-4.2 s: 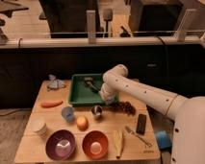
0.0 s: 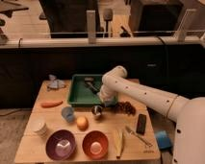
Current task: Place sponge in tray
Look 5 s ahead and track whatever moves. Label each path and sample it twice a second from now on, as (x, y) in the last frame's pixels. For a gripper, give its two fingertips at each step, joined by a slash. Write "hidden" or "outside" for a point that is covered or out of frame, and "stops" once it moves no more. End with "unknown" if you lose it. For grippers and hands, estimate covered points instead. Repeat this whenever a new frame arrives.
blue sponge: (105, 100) (105, 100) (105, 100) (106, 98) (105, 94) (98, 90) (91, 90) (90, 95) stops
robot's right gripper: (103, 100)/(102, 101) (105, 100)/(100, 102) (104, 100)/(102, 101) (105, 100)/(99, 103) (104, 95)/(103, 96) (100, 90)/(93, 94) (97, 85)/(83, 95) (94, 86)/(80, 96) (92, 87)/(78, 97) stops

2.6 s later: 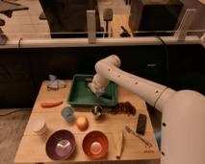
blue sponge: (96, 89) (90, 90) (91, 97) stops
robot's right gripper: (99, 89)/(90, 94) (97, 85)/(82, 95) (93, 86)/(79, 96) stops

